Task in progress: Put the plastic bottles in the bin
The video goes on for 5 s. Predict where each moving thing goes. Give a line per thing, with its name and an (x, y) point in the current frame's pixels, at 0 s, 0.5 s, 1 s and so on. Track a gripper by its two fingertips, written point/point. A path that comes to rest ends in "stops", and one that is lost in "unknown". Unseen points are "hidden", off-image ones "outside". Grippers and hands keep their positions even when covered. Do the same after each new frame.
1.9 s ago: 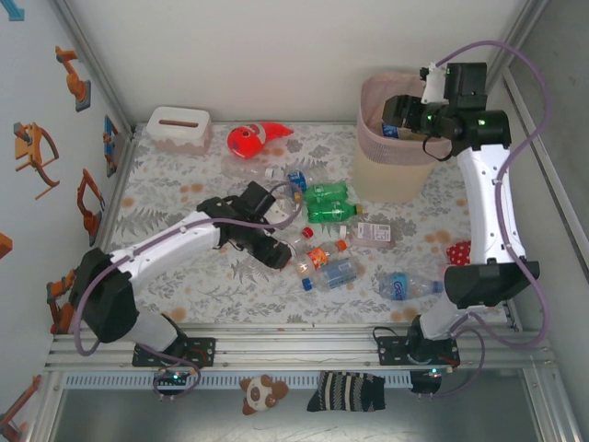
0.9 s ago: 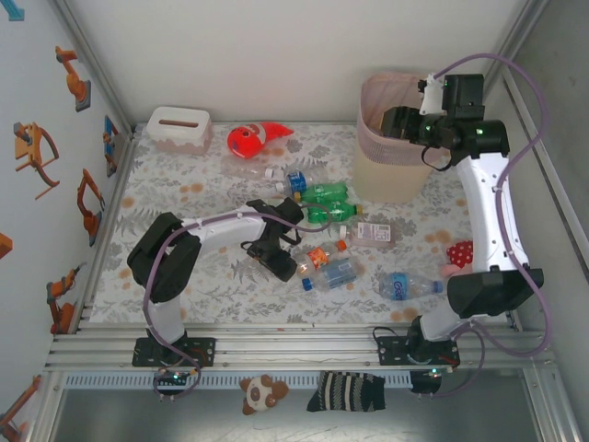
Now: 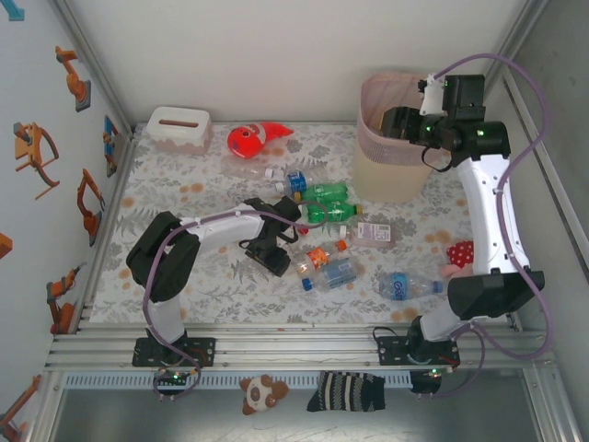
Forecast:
clear bottle with red cap and red label: (279, 243) (284, 228) (302, 188) (303, 166) (303, 157) (306, 155) (309, 152) (312, 148) (364, 113) (408, 105) (410, 123)
robot's left gripper: (263, 260)/(278, 271) (264, 249)/(279, 260) (284, 211)/(298, 222) (298, 179)/(311, 192) (298, 174)/(310, 187) (305, 173)/(314, 187) (314, 175)/(320, 191) (314, 172)/(321, 194) (290, 173)/(305, 193) (285, 184)/(301, 201) (289, 198)/(305, 214)
robot's right gripper: (384, 122)/(407, 127) (386, 120)/(410, 125) (372, 126)/(393, 129) (352, 125)/(371, 125) (338, 124)/(356, 120) (326, 134)/(340, 122) (304, 160)/(311, 137) (302, 156)/(307, 140) (357, 89)/(373, 85) (403, 93)/(422, 96) (398, 132)/(417, 134)

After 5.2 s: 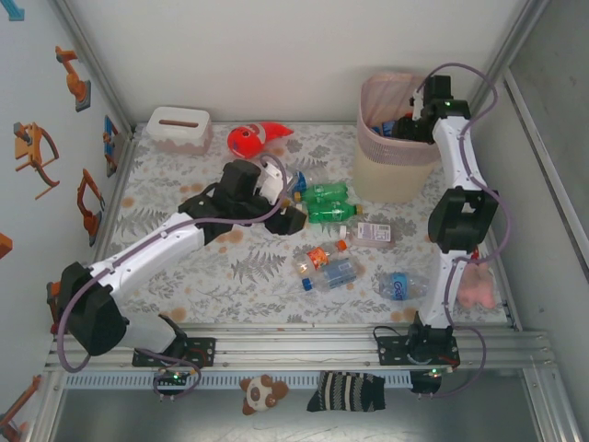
clear bottle with orange cap and orange label: (318, 257) (318, 257) (318, 257) (318, 257) (318, 257) (319, 246) (319, 236) (322, 211) (326, 183) (328, 176) (333, 169)
robot's left gripper: (291, 204)/(306, 218) (292, 213)/(307, 227) (300, 228)/(314, 243) (303, 247)/(317, 266) (298, 258)/(311, 276) (299, 259)/(310, 274) (296, 255)/(306, 269) (303, 221)/(315, 235) (317, 192)/(327, 206) (320, 189)/(329, 202) (318, 186)/(329, 201)
robot's right gripper: (397, 138)/(417, 140) (396, 132)/(422, 135) (408, 105)/(437, 110) (410, 128)/(439, 134) (408, 138)/(435, 145) (407, 140)/(434, 146) (407, 137)/(434, 144) (384, 132)/(406, 136) (346, 136)/(362, 133) (339, 141)/(346, 140) (342, 139)/(347, 139)

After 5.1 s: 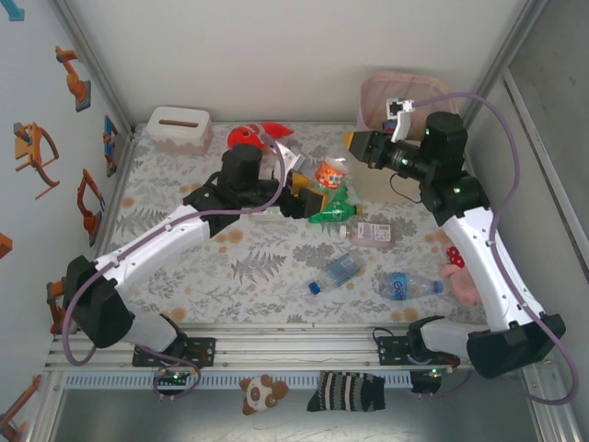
clear bottle with orange cap and orange label: (334, 168) (376, 121) (392, 104) (388, 113) stops
robot's left gripper: (314, 185)/(327, 201) (287, 186)/(302, 202) (279, 189)/(296, 204) (277, 191)/(294, 205) (277, 192)/(294, 205) (275, 190)/(292, 201) (264, 182)/(287, 181) (241, 196)/(260, 176) (258, 218)/(268, 191) (264, 223)/(269, 199) (263, 222)/(267, 202)
robot's right gripper: (345, 137)/(351, 136) (399, 78)/(406, 82) (421, 78)/(426, 85) (407, 101)/(411, 108) (405, 99)/(413, 112) (420, 79)/(432, 93) (430, 82)/(445, 95) (432, 100)/(448, 112) (430, 108)/(446, 120) (430, 112)/(446, 124) (432, 114)/(447, 125)

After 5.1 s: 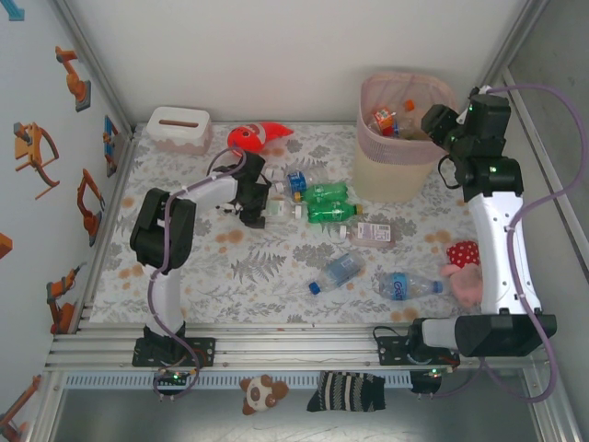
square clear bottle with green and white label: (273, 211) (267, 194) (269, 170) (275, 172) (282, 180) (300, 168) (341, 127) (399, 98) (417, 112) (416, 125) (417, 133)
robot's left gripper: (263, 222)/(266, 203) (252, 203)/(261, 183) (253, 161)/(270, 155) (277, 153)/(284, 169) (294, 168)/(292, 194) (290, 163)/(290, 194) (265, 153)/(278, 182) (266, 156)/(280, 181) (266, 156)/(281, 179) (267, 158)/(284, 177) (263, 155)/(282, 171)
robot's right gripper: (432, 114)/(447, 125) (407, 120)/(422, 125) (360, 139)/(371, 135) (309, 180)/(314, 160) (292, 209)/(289, 182) (290, 208)/(289, 187) (330, 135)/(344, 122) (390, 98)/(411, 101) (406, 118)/(427, 121) (405, 142)/(426, 143) (402, 145)/(429, 146)

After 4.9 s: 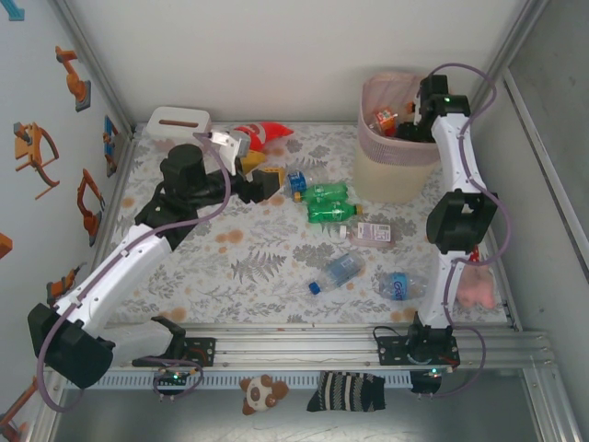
unlabelled clear bottle with white cap: (246, 168) (246, 168) (246, 168) (246, 168) (246, 168) (245, 168) (244, 166) (243, 163) (251, 159) (273, 151) (282, 158)
robot's left gripper: (265, 157)/(283, 173) (258, 153)/(279, 163) (234, 162)/(257, 153) (221, 172)/(235, 153) (222, 178)/(230, 157) (231, 178)/(236, 159) (233, 179)/(237, 163) (228, 187)/(233, 171) (225, 144)/(236, 132) (260, 124)/(269, 128) (277, 133)/(280, 149)
robot's right gripper: (401, 146)/(428, 148) (406, 130)/(434, 133) (412, 114)/(440, 119) (415, 114)/(444, 120) (414, 121)/(442, 127) (414, 121)/(442, 127) (413, 123)/(441, 128) (410, 124)/(437, 130) (376, 126)/(398, 127) (318, 145)/(333, 135) (293, 167)/(302, 146)

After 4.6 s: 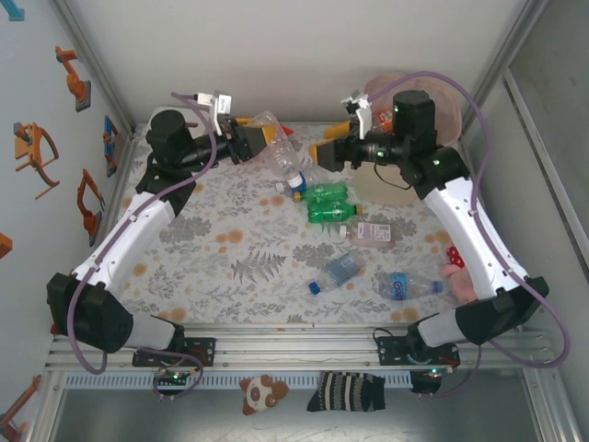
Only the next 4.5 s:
unlabelled clear bottle with white cap: (277, 149) (283, 160) (287, 168) (286, 168) (318, 140) (364, 109) (395, 104) (388, 119) (386, 124) (384, 129)
robot's left gripper: (266, 125)/(273, 132) (278, 134)/(281, 151) (283, 140)/(286, 158) (284, 141)/(286, 159) (272, 131)/(279, 155) (265, 131)/(274, 154) (265, 134)/(275, 154) (267, 136)/(276, 155) (267, 140)/(277, 158) (265, 143)/(275, 160)
robot's right gripper: (310, 150)/(323, 136) (292, 170)/(300, 148) (278, 176)/(284, 156) (278, 172)/(282, 158) (287, 160)/(294, 148) (361, 88)/(374, 90) (389, 87)/(402, 94) (372, 109)/(383, 117) (362, 130)/(377, 139) (369, 126)/(387, 136)

